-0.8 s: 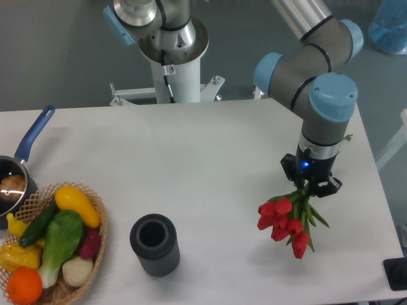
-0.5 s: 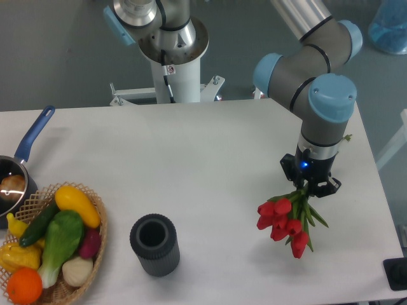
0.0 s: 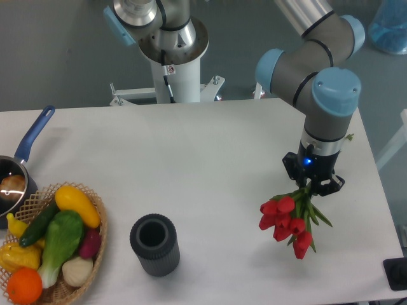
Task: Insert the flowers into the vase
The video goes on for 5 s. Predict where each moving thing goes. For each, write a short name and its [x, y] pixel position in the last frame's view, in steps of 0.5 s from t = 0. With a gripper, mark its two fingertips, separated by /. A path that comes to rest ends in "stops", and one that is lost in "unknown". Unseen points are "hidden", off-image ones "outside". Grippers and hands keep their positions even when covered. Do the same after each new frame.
red tulip bouquet: [299, 210] [281, 221] [236, 223] [183, 212] [152, 202] [136, 200] [131, 205] [135, 210] [141, 219] [145, 228] [154, 234]
gripper: [307, 194]/[307, 194] [289, 209]/[289, 209] [246, 216]/[246, 216] [188, 210]/[187, 209] [155, 192]/[154, 191] [135, 215]/[134, 214] [128, 214]/[127, 213] [132, 215]/[132, 214] [136, 223]/[136, 223] [143, 233]/[142, 232] [154, 240]/[148, 230]

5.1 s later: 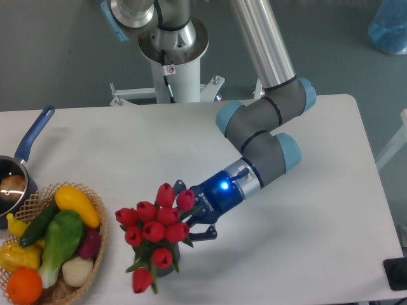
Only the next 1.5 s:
red tulip bouquet: [156, 235] [144, 236] stops
gripper: [160, 243]/[151, 228] [189, 249]/[164, 214] [210, 234]/[182, 203] [267, 204]/[232, 181]

